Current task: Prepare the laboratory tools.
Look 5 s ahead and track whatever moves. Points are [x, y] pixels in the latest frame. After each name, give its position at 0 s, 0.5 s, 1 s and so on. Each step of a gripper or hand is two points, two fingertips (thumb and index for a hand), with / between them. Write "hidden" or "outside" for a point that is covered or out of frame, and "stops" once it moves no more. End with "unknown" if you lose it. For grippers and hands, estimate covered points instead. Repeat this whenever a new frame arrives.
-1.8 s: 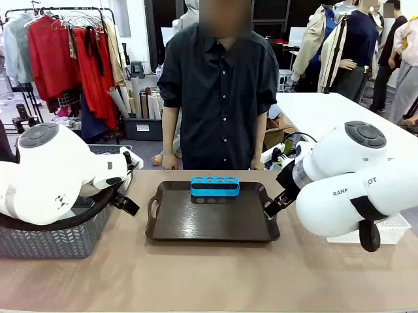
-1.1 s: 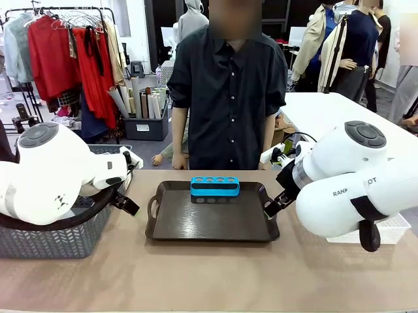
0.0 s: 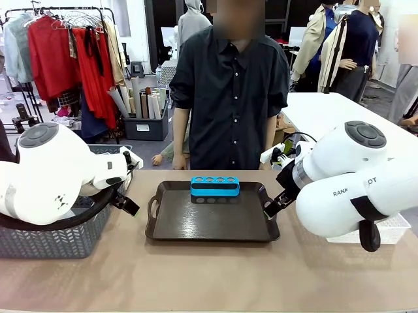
left gripper: [137, 212]/[135, 216] [137, 212]/[135, 216] [141, 203]/[140, 206] [144, 194]/[145, 197] [146, 159]/[148, 162] [152, 145]/[153, 148] [155, 138]/[157, 142] stops
right gripper: [266, 214]/[268, 218] [266, 214]/[268, 218] [264, 203]/[266, 207] [262, 192]/[264, 196] [268, 159]/[270, 162] [276, 135]/[279, 139] [284, 130]/[286, 134] [286, 133]/[288, 137] stops
hand on the left: [186, 168]/[181, 170] [185, 168]/[180, 170] [186, 169]/[181, 170] [187, 169]/[182, 171] [185, 169]/[180, 171] [179, 170]/[174, 171] stops
hand on the right: [260, 170]/[265, 172] [259, 170]/[264, 172] [259, 170]/[264, 172] [259, 170]/[263, 172] [257, 170]/[261, 172] [255, 171]/[259, 173] [259, 171]/[264, 173] [278, 169]/[283, 171] [300, 159]/[306, 160] [320, 164]/[329, 164] [323, 193]/[336, 196]

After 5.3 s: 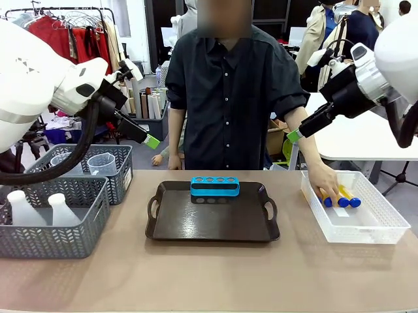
yellow test tube with blue cap: [324, 196] [330, 185] [306, 153] [248, 108] [219, 81] [212, 39] [209, 9] [210, 14] [219, 66] [230, 145] [232, 175]
clear plastic measuring cup: [67, 171] [67, 171] [67, 171] [67, 171] [67, 171] [67, 171] [67, 171] [67, 171] [66, 170] [66, 168] [67, 158]
left gripper: [156, 142]/[158, 145] [152, 146]/[154, 149] [97, 156]/[107, 161] [84, 157]/[97, 161] [78, 157]/[95, 161] [62, 161]/[84, 163] [49, 167]/[73, 165] [48, 171]/[73, 169] [49, 177]/[70, 174] [52, 176]/[64, 174] [57, 164]/[60, 164]
hand on the right: [321, 198]/[334, 203] [329, 186]/[342, 187] [305, 147]/[316, 147] [248, 100]/[256, 98] [214, 72]/[223, 66] [205, 31]/[215, 24] [203, 1]/[213, 0] [203, 5]/[215, 4] [212, 56]/[224, 53] [224, 137]/[233, 133] [229, 167]/[230, 163]

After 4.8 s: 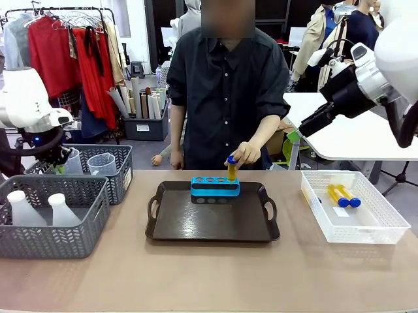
yellow test tube with blue cap: [232, 171] [231, 180] stops
clear plastic measuring cup: [67, 166] [66, 145] [83, 93] [117, 77] [128, 74] [145, 88] [191, 118] [222, 157] [231, 172] [236, 181] [242, 190]
left gripper: [58, 173]/[61, 173] [54, 151]/[57, 151] [65, 100]/[68, 100] [96, 82]/[98, 84] [107, 78]/[108, 80] [125, 91]/[125, 93] [173, 117]/[171, 119] [204, 152]/[201, 154] [215, 166]/[211, 168] [221, 175]/[218, 177] [227, 183]/[224, 185]
hand on the right: [226, 164]/[235, 159] [234, 172]/[223, 168] [252, 156]/[257, 158] [265, 166]/[269, 169] [263, 169]/[268, 171] [260, 169]/[264, 172] [284, 167]/[292, 170] [319, 161]/[325, 159] [327, 169]/[335, 168] [328, 181]/[338, 184] [330, 194]/[342, 199]

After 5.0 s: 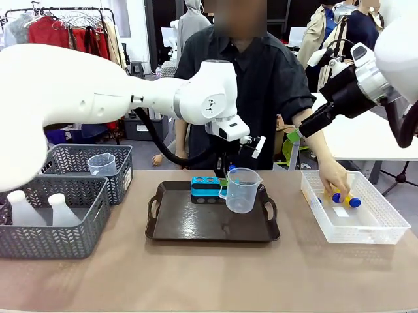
yellow test tube with blue cap: [333, 194] [332, 169] [311, 135] [253, 94] [220, 61] [217, 32] [216, 11] [215, 12] [216, 101] [219, 162] [221, 178]
clear plastic measuring cup: [242, 190] [239, 196] [238, 200] stops
left gripper: [227, 183]/[224, 185] [224, 187]/[221, 190] [223, 191]/[219, 194] [224, 188]/[217, 194] [221, 181]/[214, 190] [212, 177]/[207, 186] [171, 154]/[176, 161] [124, 148]/[139, 153] [83, 160]/[108, 166] [76, 164]/[102, 171] [59, 166]/[88, 171]
hand on the left: [189, 168]/[184, 170] [185, 168]/[179, 170] [180, 168]/[175, 170] [178, 168]/[173, 170] [178, 168]/[173, 170] [179, 168]/[173, 170] [180, 169]/[175, 171] [179, 169]/[173, 171] [177, 168]/[172, 170] [180, 168]/[175, 170] [185, 167]/[179, 169]
hand on the right: [330, 194]/[342, 199] [329, 165]/[341, 167] [307, 127]/[318, 127] [251, 85]/[257, 79] [217, 51]/[222, 42] [212, 20]/[220, 13] [210, 3]/[220, 2] [209, 2]/[219, 0] [211, 90]/[218, 88] [216, 151]/[222, 152] [223, 166]/[216, 164]

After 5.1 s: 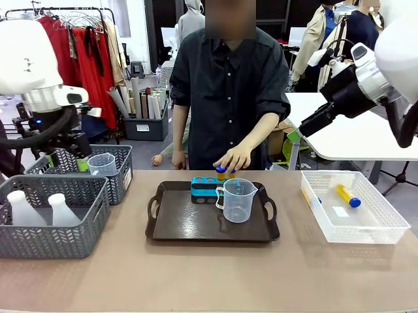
yellow test tube with blue cap: [348, 196] [348, 196] [348, 196] [348, 196] [348, 196] [348, 196] [348, 196] [337, 184] [308, 154] [279, 124] [239, 77]
white conical flask: [64, 218] [64, 218] [64, 218] [64, 218] [65, 218] [64, 212] [55, 180] [48, 138] [57, 114] [66, 90] [71, 83]
left gripper: [54, 166]/[84, 171] [46, 181]/[80, 179] [43, 195]/[80, 191] [42, 204]/[77, 200] [47, 207]/[71, 204] [48, 200]/[65, 198] [36, 167]/[55, 164] [26, 122]/[45, 120] [33, 96]/[52, 95] [40, 69]/[59, 70] [45, 62]/[64, 62]
hand on the right: [224, 168]/[214, 165] [257, 158]/[261, 163] [262, 165]/[266, 169] [261, 169]/[265, 171] [265, 166]/[270, 169] [294, 161]/[300, 163] [331, 174]/[341, 174] [332, 180]/[347, 182] [303, 150]/[316, 149] [275, 119]/[286, 116] [232, 69]/[242, 61]

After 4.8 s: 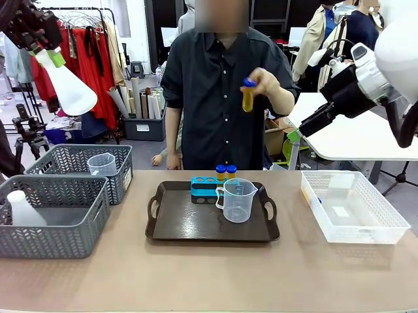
yellow test tube with blue cap: [248, 95] [224, 48] [215, 15] [212, 2] [208, 19] [207, 82] [207, 141] [209, 169] [210, 180] stops
white conical flask: [68, 85] [76, 80] [114, 78] [155, 98] [174, 122] [177, 131] [182, 149] [189, 168] [190, 169] [188, 165] [187, 166]
left gripper: [42, 64]/[61, 65] [51, 58]/[69, 59] [94, 57]/[110, 60] [143, 79]/[154, 83] [168, 106]/[176, 110] [172, 116]/[181, 120] [178, 135]/[186, 139] [186, 154]/[193, 158] [187, 155]/[195, 158] [184, 151]/[191, 155] [182, 151]/[190, 155]
hand on the left: [180, 168]/[174, 170] [181, 169]/[176, 171] [182, 169]/[177, 171] [182, 170]/[177, 171] [182, 170]/[177, 171] [183, 169]/[178, 171] [184, 169]/[178, 170] [184, 168]/[178, 170] [184, 166]/[179, 168] [186, 167]/[181, 169] [188, 168]/[183, 170]
hand on the right: [242, 89]/[251, 82] [217, 38]/[227, 30] [208, 9]/[218, 7] [205, 0]/[215, 0] [202, 12]/[211, 7] [201, 73]/[207, 65] [202, 135]/[207, 130] [205, 160]/[208, 159] [211, 165]/[206, 164] [240, 166]/[238, 166] [267, 168]/[272, 171]

